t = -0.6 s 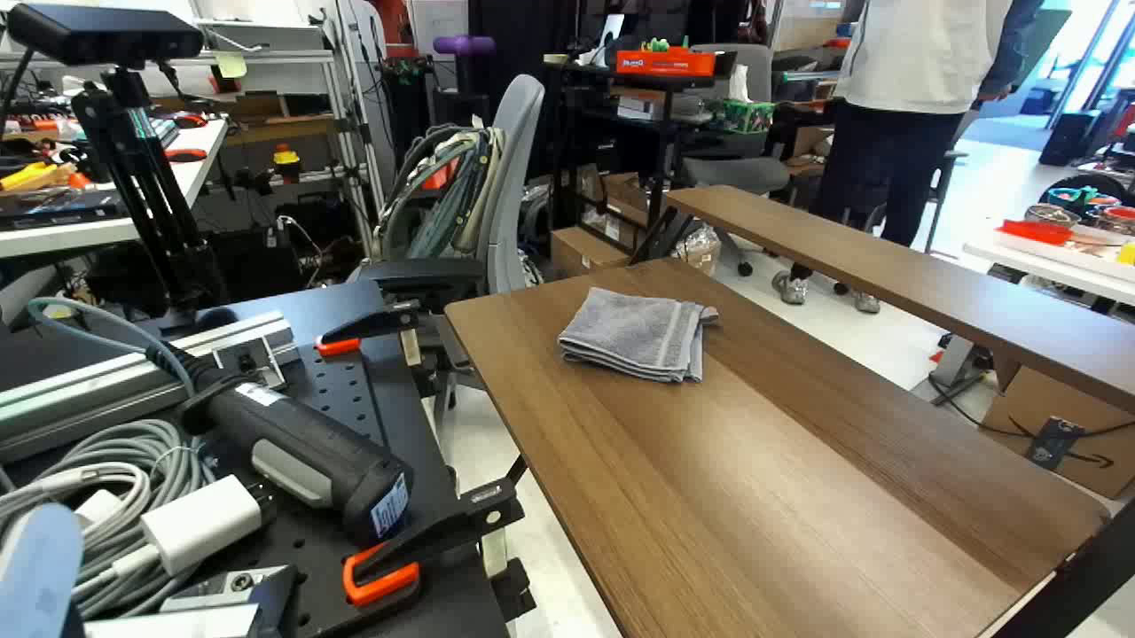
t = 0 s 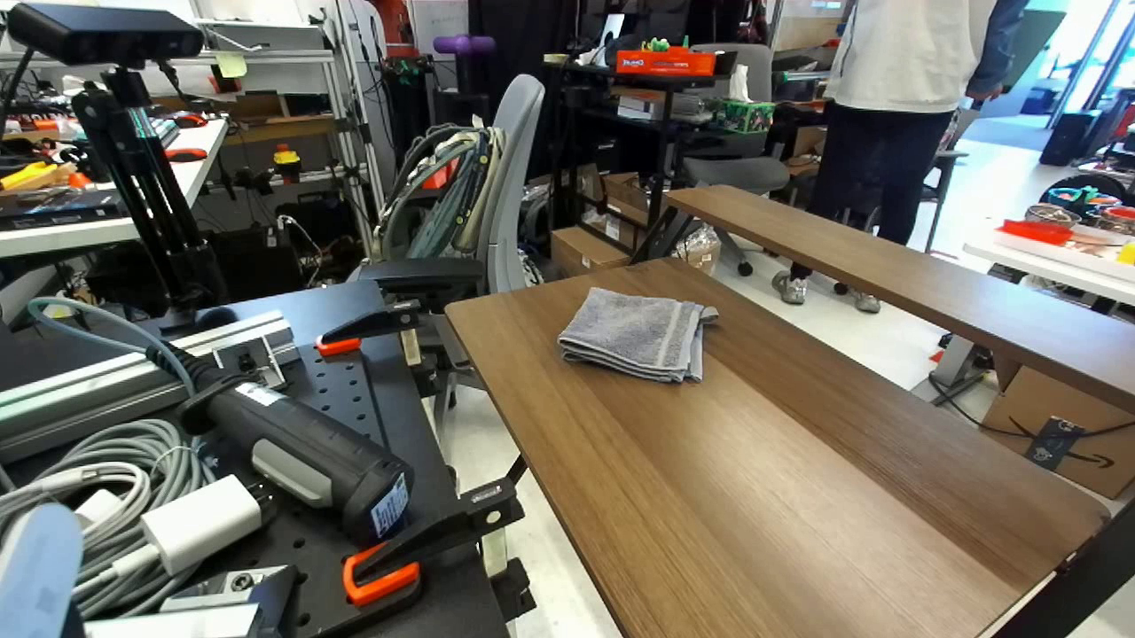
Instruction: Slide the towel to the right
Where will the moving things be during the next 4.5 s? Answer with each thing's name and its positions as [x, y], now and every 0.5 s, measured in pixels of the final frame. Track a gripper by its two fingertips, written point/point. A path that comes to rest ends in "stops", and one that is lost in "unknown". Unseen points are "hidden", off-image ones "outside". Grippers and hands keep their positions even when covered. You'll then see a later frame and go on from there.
folded gray towel: [637, 333] [637, 333] [637, 333] [637, 333] [637, 333] [637, 333] [637, 333] [651, 340] [709, 380] [783, 436]
gripper: outside outside [545, 159]/[510, 140] [604, 258]/[570, 232] [628, 280]/[590, 258] [656, 286]/[621, 259] [637, 327]/[607, 294] [645, 347]/[615, 313] [699, 389]/[673, 344] [794, 461]/[775, 395]

